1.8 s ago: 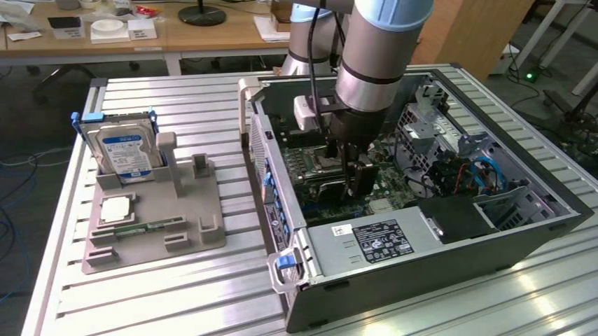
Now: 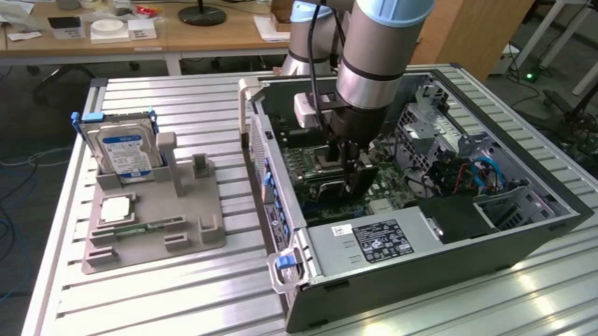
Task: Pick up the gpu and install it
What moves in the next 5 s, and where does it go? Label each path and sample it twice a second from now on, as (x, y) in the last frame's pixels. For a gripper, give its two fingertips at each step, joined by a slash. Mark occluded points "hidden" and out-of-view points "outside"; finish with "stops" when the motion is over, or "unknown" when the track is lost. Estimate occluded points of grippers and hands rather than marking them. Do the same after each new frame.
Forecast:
gripper: (331, 160)/(346, 196) (333, 167)/(343, 193) (334, 172)/(341, 190) (335, 176)/(339, 186) (337, 181)/(337, 181) (337, 181)/(337, 181) (337, 181)/(337, 181) (332, 182)/(332, 182) (321, 184)/(321, 184) (321, 181)/(321, 182) (322, 175)/(322, 175)

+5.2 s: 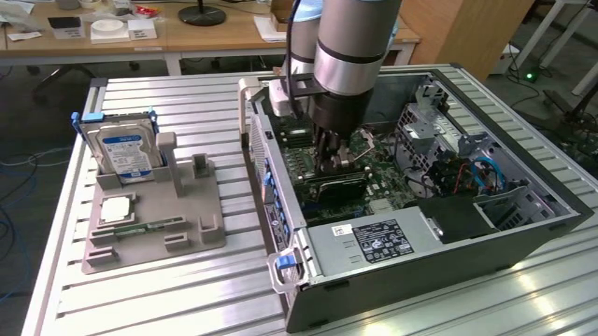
gripper: (321, 175)/(322, 175) (316, 176)/(316, 176) (315, 176)/(315, 176) (315, 176)/(315, 176) (315, 176)/(315, 176) (315, 176)/(315, 176) (315, 176)/(315, 177) (311, 177)/(311, 178) (306, 178)/(306, 178) stops

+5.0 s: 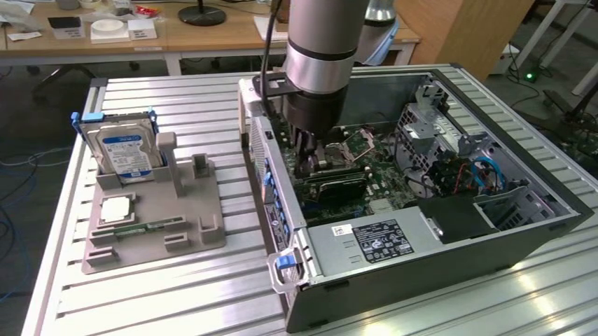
gripper: (301, 177)/(301, 177) (298, 175)/(298, 175) (294, 175)/(294, 176) (289, 177)/(289, 177) (291, 180)/(291, 180) (302, 179)/(302, 180) stops

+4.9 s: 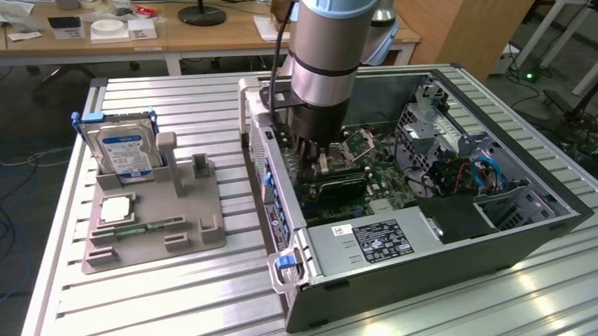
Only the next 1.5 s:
gripper: (304, 182)/(304, 182) (307, 181)/(307, 181) (319, 179)/(319, 179) (331, 177)/(331, 178)

